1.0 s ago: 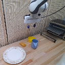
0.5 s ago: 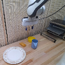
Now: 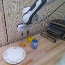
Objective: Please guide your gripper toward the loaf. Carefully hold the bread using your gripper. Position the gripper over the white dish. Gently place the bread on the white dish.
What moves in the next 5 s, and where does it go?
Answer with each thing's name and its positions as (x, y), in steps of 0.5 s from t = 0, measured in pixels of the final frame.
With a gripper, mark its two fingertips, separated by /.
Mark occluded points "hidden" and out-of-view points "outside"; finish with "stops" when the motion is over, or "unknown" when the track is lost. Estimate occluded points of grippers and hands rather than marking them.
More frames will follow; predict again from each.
golden bread loaf: (23, 44) (23, 44) (23, 44) (23, 44) (23, 45) (22, 43) (22, 39) (19, 35) (15, 35) (14, 42) (15, 50)
gripper: (28, 34)/(23, 35) (25, 39)/(20, 41) (24, 42)/(20, 44) (25, 44)/(20, 46) (25, 44)/(20, 46) (24, 44)/(21, 46) (23, 39)/(20, 40) (21, 33)/(17, 34) (16, 34)/(12, 35) (15, 41)/(10, 43) (16, 49)/(11, 51)

